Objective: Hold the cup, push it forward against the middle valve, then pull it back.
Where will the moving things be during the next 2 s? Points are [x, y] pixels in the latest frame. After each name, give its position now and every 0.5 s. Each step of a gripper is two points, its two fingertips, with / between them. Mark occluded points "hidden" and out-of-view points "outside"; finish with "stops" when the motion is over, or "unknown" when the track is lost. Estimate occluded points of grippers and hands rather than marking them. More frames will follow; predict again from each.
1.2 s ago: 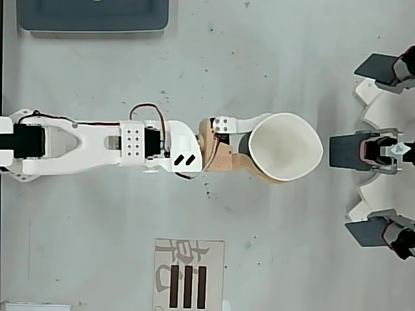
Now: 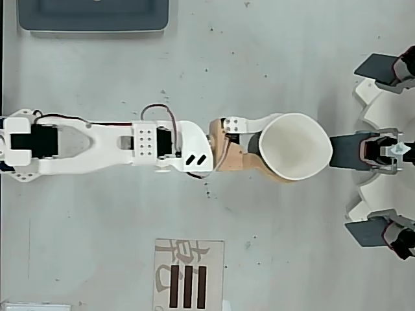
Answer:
white paper cup: [295, 146] [317, 146] [324, 147] [285, 148] [285, 147]
dark gray valve lever: [351, 152] [361, 152] [365, 152] [352, 152] [351, 152]
white and tan gripper: [300, 118]/[298, 180] [321, 118]/[319, 180] [329, 119]/[326, 180] [291, 118]/[288, 180] [290, 118]/[288, 180]

